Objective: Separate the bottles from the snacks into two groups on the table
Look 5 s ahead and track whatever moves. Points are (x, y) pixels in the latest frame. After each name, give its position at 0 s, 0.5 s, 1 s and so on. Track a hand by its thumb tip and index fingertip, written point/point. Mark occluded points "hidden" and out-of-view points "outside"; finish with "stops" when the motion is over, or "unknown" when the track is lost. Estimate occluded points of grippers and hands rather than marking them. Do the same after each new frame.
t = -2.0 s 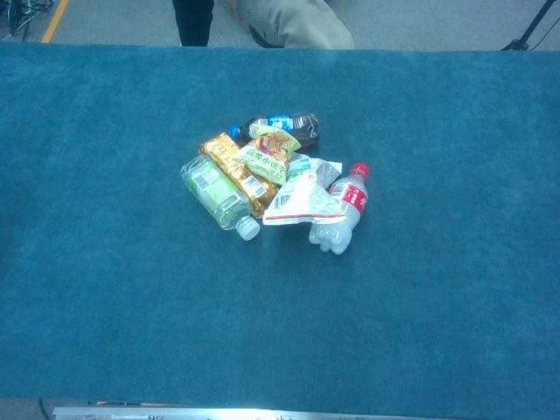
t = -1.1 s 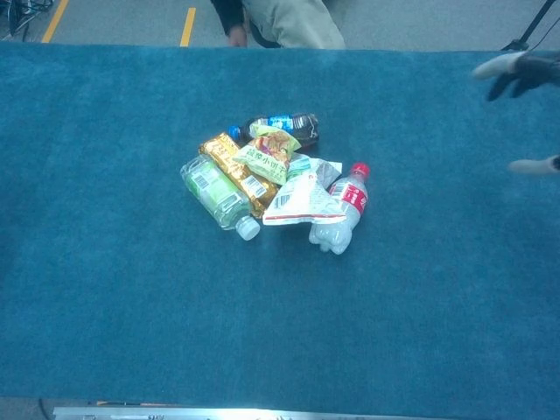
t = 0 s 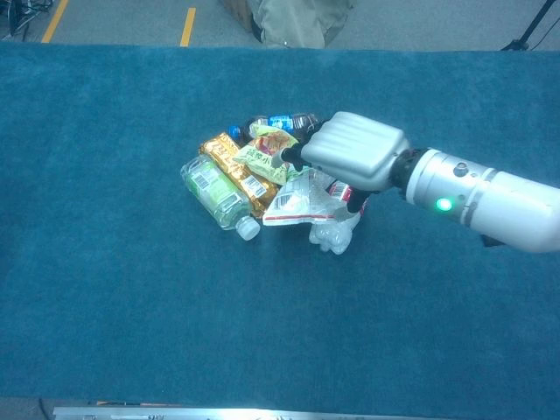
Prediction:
white snack bag with red stripe: (303, 192) (297, 193) (274, 174) (204, 162) (183, 207) (164, 223) stops
small green snack bag: (268, 153) (262, 151) (249, 144) (255, 144) hidden (255, 144) (255, 144) (255, 144) (240, 137) (191, 124) (175, 150)
left robot hand: outside outside outside (2, 177)/(33, 124) (9, 174)/(39, 118) (24, 173)/(58, 111) (18, 175)/(50, 111) outside outside outside outside
right robot hand: (337, 215)/(275, 163) (312, 219)/(271, 178) (285, 196)/(254, 160) (220, 178)/(181, 141) (198, 182)/(118, 110) (261, 149)/(183, 62) (312, 167)/(244, 97) (283, 170)/(223, 110) (259, 162)/(219, 117) (216, 145)/(176, 92) (242, 157)/(175, 85)

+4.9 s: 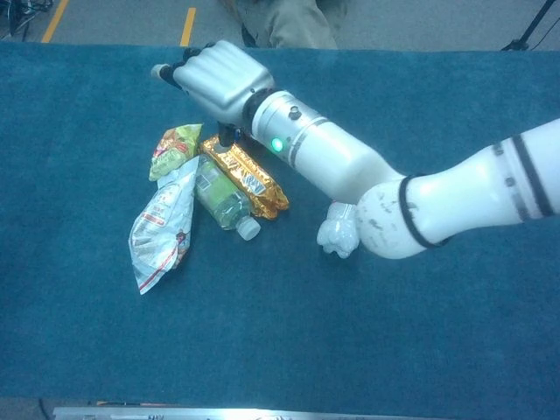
clear bottle with red label: (347, 213) (347, 213) (347, 213) (353, 208) (385, 187) (411, 166) stops
Pepsi bottle with blue label: (276, 131) (276, 131) (276, 131) (276, 131) (276, 131) (276, 131) (276, 131) (276, 131) (276, 131) (276, 131) (293, 129)
left robot hand: outside outside (0, 184)/(6, 125) outside outside (0, 187)/(17, 128) (0, 187)/(17, 126) outside outside outside outside
right robot hand: (220, 147)/(155, 73) (328, 196)/(255, 134) (375, 227)/(300, 176) (382, 231)/(320, 189) (400, 200)/(361, 164) (423, 179)/(392, 142) (421, 179)/(370, 124) (370, 153)/(319, 87) (313, 149)/(268, 87) (297, 154)/(262, 105) (317, 145)/(288, 98)

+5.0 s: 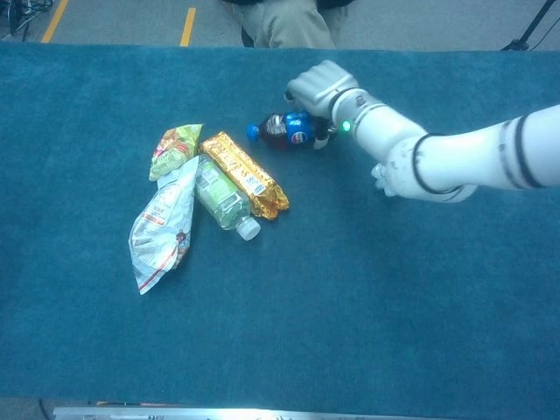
gold biscuit pack: (244, 174) (244, 174) (244, 174) (244, 174) (244, 174) (244, 174) (244, 174) (244, 164) (243, 142) (242, 134) (242, 134)
Pepsi bottle with blue label: (293, 129) (356, 121) (364, 127) stops
right robot hand: (317, 145)/(288, 98) (380, 138)/(353, 87) (382, 145)/(348, 93) (352, 174)/(301, 126) (322, 223)/(260, 180) (309, 247)/(247, 208) (317, 236)/(255, 198) (319, 222)/(261, 183) (309, 185)/(265, 141) (297, 191)/(245, 145) (270, 218)/(205, 175)

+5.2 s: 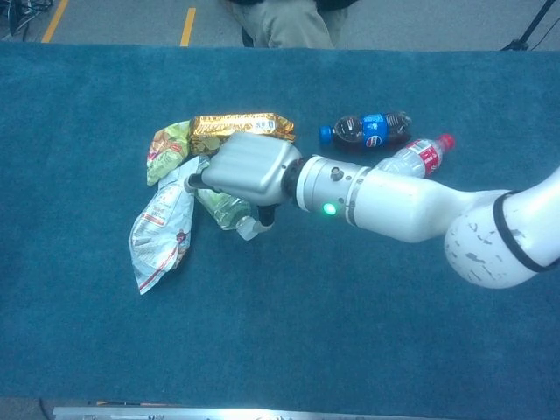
clear bottle with green label: (219, 195) (219, 195) (216, 191) (216, 191) (216, 191) (216, 191) (216, 191) (216, 191) (220, 191) (229, 196) (236, 201)
left robot hand: outside outside outside (0, 179)/(20, 115) (80, 187)/(124, 128) (172, 195)/(223, 144) (205, 209)/(257, 166) (188, 203)/(237, 164) (190, 206)/(240, 167) (208, 212)/(255, 177) (209, 216)/(254, 185)
right robot hand: (255, 228)/(189, 186) (234, 224)/(171, 181) (218, 215)/(157, 162) (249, 160)/(191, 96) (351, 120)/(296, 45) (433, 106)/(382, 23) (439, 110)/(389, 29) (443, 108)/(394, 25) (445, 111)/(397, 27) (450, 109)/(404, 25) (452, 108)/(406, 22)

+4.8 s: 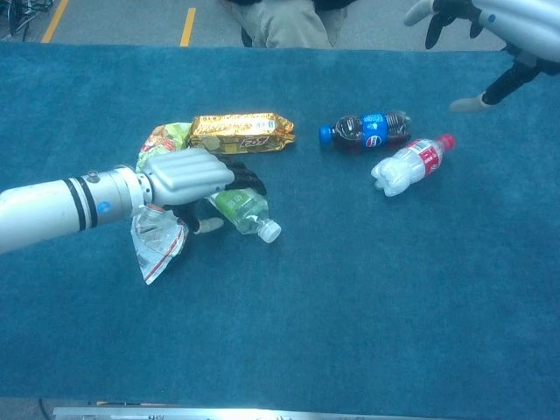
small green snack bag: (163, 147) (163, 147) (163, 147) (165, 150) (169, 155) stops
clear bottle with green label: (236, 201) (236, 201) (236, 201) (247, 208) (267, 223) (280, 233) stops
left robot hand: (220, 222)/(264, 192) (193, 205)/(239, 174) (169, 200)/(209, 171) (169, 210)/(205, 187) (188, 228)/(229, 205) (182, 204)/(227, 171) (112, 148)/(148, 94) (79, 130)/(112, 73) (80, 138)/(116, 81) (80, 144)/(116, 90) (81, 149)/(118, 96)
right robot hand: (452, 107)/(407, 22) (452, 109)/(406, 23) (449, 111)/(402, 25) (450, 112)/(403, 26) (451, 115)/(405, 30) (434, 144)/(378, 63) (379, 200)/(308, 132) (330, 245)/(256, 178) (315, 247)/(251, 181) (306, 253)/(243, 185) (299, 254)/(239, 187)

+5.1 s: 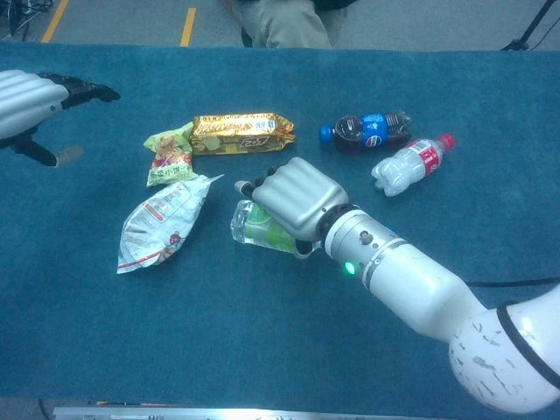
clear bottle with green label: (283, 230) (285, 224) (296, 218) (329, 208) (376, 209) (388, 211) stops
left robot hand: (81, 150)/(118, 97) (80, 153)/(118, 100) (80, 154)/(118, 101) (83, 156)/(121, 104) (92, 160)/(130, 108) (101, 156)/(140, 104) (134, 137)/(171, 84) (190, 138)/(225, 86) (218, 136)/(249, 85) (224, 144)/(251, 96) (227, 148)/(252, 101)
right robot hand: (297, 255)/(238, 187) (300, 250)/(243, 184) (312, 242)/(267, 189) (344, 228)/(304, 181) (394, 225)/(352, 177) (418, 211)/(365, 159) (438, 161)/(382, 90) (460, 140)/(407, 58) (469, 133)/(420, 46) (467, 136)/(418, 50) (473, 136)/(424, 50)

